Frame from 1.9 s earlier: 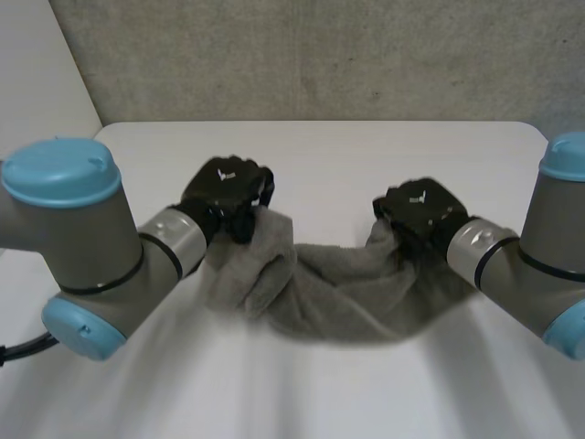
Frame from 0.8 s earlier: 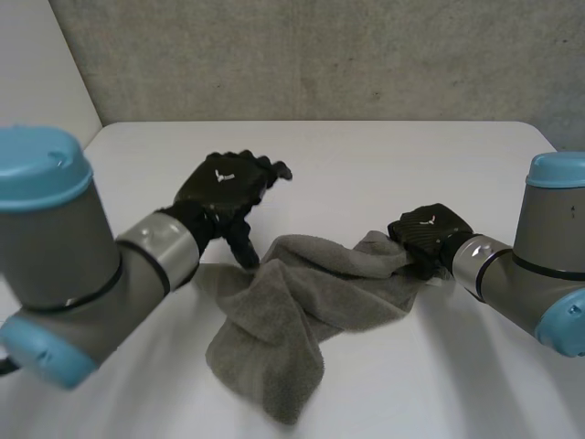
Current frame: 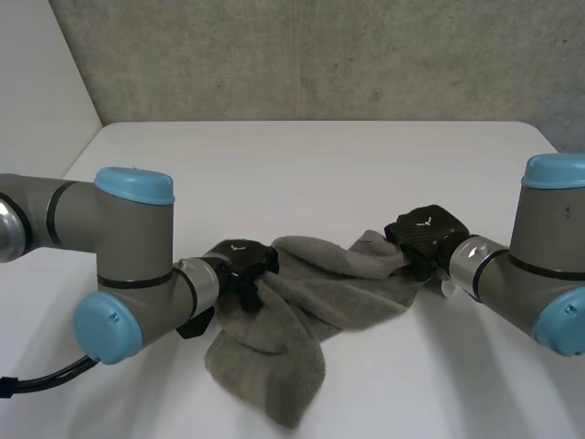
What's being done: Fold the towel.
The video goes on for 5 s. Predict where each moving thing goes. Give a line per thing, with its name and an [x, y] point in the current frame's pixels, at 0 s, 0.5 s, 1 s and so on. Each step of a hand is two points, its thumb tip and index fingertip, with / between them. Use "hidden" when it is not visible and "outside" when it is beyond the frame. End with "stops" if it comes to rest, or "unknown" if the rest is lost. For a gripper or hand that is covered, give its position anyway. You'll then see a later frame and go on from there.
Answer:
gray towel: [304, 310] [329, 90] [321, 206] [312, 280] [306, 285] [306, 285] [306, 285] [309, 284] [331, 254] [350, 273] [354, 277]
left black robot hand: [253, 306]/[273, 278] [210, 80]/[224, 44] [234, 249]/[261, 208] [239, 324]/[278, 266] [231, 295]/[273, 223] [223, 304]/[258, 247] [199, 364]/[237, 306] [195, 352]/[224, 318] [144, 230]/[169, 198] [149, 236]/[174, 202] [155, 239]/[178, 206]
right black robot hand: [420, 275]/[391, 241] [456, 82]/[441, 41] [433, 196]/[413, 162] [422, 267]/[400, 237] [425, 274]/[403, 242] [423, 278]/[401, 244] [423, 279]/[401, 245] [423, 281]/[401, 246] [459, 208]/[434, 182] [481, 241]/[455, 219] [485, 260]/[459, 238]

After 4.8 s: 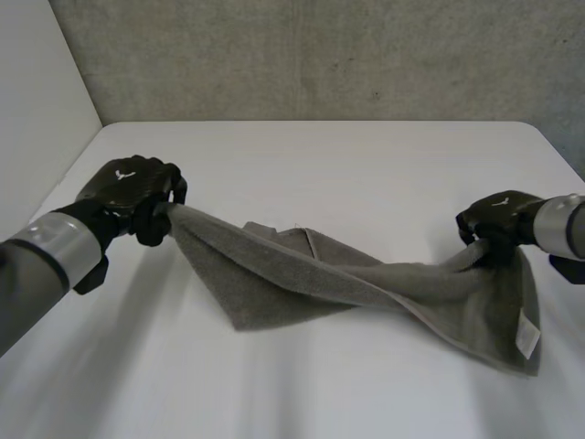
gray towel: [361, 284] [344, 266] [328, 249] [341, 251] [362, 259] [362, 262] [357, 263] [353, 265] [351, 263] stops
left black robot hand: [153, 240]/[177, 205] [159, 239]/[180, 207] [166, 239]/[183, 209] [175, 240]/[193, 210] [185, 242]/[203, 210] [184, 235]/[201, 205] [180, 226]/[196, 197] [177, 217]/[190, 190] [175, 209]/[189, 182] [173, 203]/[188, 174] [176, 204]/[192, 174]
right black robot hand: [495, 261]/[468, 241] [470, 258]/[445, 234] [445, 255]/[421, 227] [476, 262]/[453, 217] [522, 272]/[497, 206] [511, 281]/[483, 216] [487, 291]/[454, 232] [462, 301]/[424, 247] [419, 309]/[386, 258] [371, 317]/[345, 266] [353, 310]/[330, 265]

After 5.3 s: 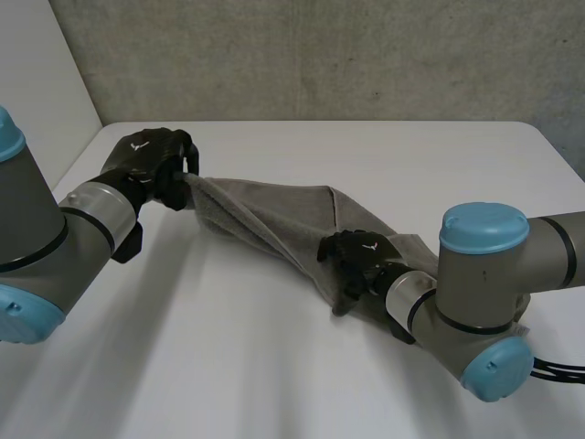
gray towel: [349, 260] [351, 258] [352, 253] [348, 259] [347, 261] [339, 252] [330, 242] [323, 236] [320, 236] [320, 233] [324, 226]
left black robot hand: [177, 205]/[193, 175] [178, 203]/[194, 173] [173, 203]/[189, 172] [173, 211]/[187, 181] [176, 219]/[191, 190] [174, 217]/[189, 188] [169, 213]/[183, 184] [165, 209]/[179, 180] [167, 208]/[181, 179] [168, 211]/[182, 181] [167, 204]/[182, 173]
right black robot hand: [340, 311]/[321, 259] [349, 285]/[331, 257] [364, 219]/[342, 199] [397, 251]/[375, 198] [391, 301]/[368, 225] [385, 254]/[370, 212] [414, 252]/[404, 212] [432, 277]/[420, 228] [404, 300]/[382, 246] [389, 293]/[365, 233] [391, 245]/[368, 209]

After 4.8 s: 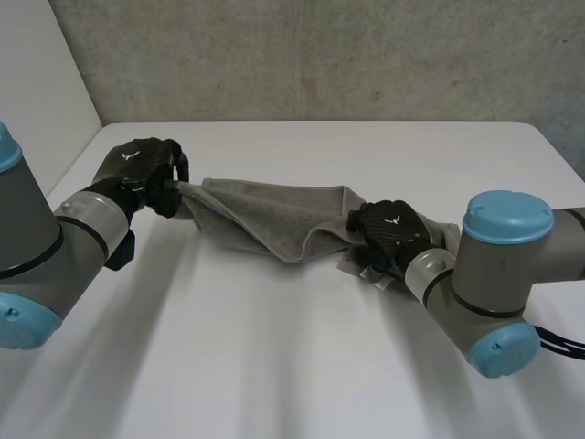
gray towel: [320, 232] [331, 214] [338, 208] [325, 240] [307, 226] [288, 212] stops
left black robot hand: [169, 212]/[183, 183] [162, 187]/[179, 152] [162, 173]/[181, 136] [178, 199]/[193, 168] [158, 197]/[174, 165] [138, 196]/[154, 161] [134, 199]/[149, 166] [131, 203]/[145, 171] [127, 207]/[141, 176] stops
right black robot hand: [376, 269]/[352, 230] [423, 194]/[401, 162] [461, 148]/[440, 123] [457, 207]/[434, 191] [437, 233]/[412, 212] [417, 259]/[390, 233] [425, 266]/[400, 237] [433, 272]/[409, 240] [441, 279]/[419, 243] [441, 280]/[418, 243] [439, 263]/[421, 236]

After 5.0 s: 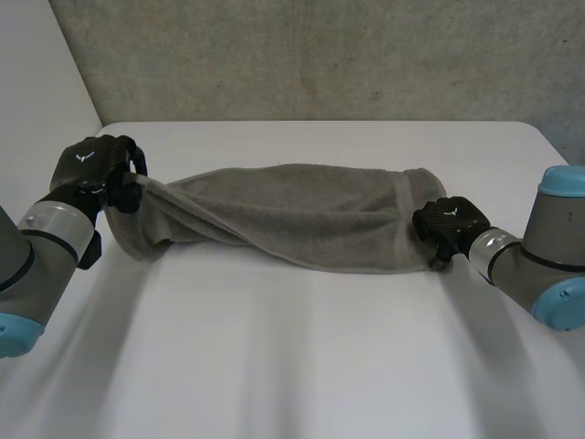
gray towel: [284, 214] [282, 212] [306, 190] [322, 185] [313, 118] [323, 196] [329, 226] [330, 231] [331, 235] [331, 236] [344, 237]
left black robot hand: [128, 208]/[142, 177] [128, 208]/[142, 177] [123, 179]/[143, 140] [145, 129]/[162, 101] [131, 87]/[146, 51] [129, 203]/[153, 166] [150, 223]/[173, 188] [175, 209]/[192, 175] [185, 218]/[206, 157] [194, 239]/[220, 157] [199, 247]/[225, 165]
right black robot hand: [439, 263]/[421, 236] [448, 251]/[429, 227] [537, 150]/[514, 121] [523, 107]/[505, 79] [516, 90]/[496, 57] [542, 204]/[512, 172] [526, 226]/[500, 186] [498, 217]/[480, 167] [490, 224]/[469, 159] [490, 265]/[467, 214] [515, 268]/[496, 236]

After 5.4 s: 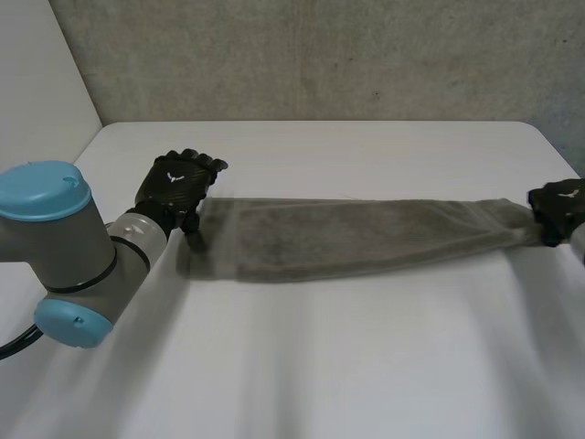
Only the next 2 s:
gray towel: [361, 238] [358, 243] [355, 248] [330, 248] [306, 247]
left black robot hand: [198, 249]/[225, 166] [204, 244]/[229, 159] [210, 240]/[234, 152] [215, 230]/[238, 138] [218, 222]/[240, 126]
right black robot hand: [550, 241]/[536, 218] [470, 240]/[445, 195] [390, 238]/[354, 172] [340, 237]/[303, 179] [306, 236]/[270, 190]

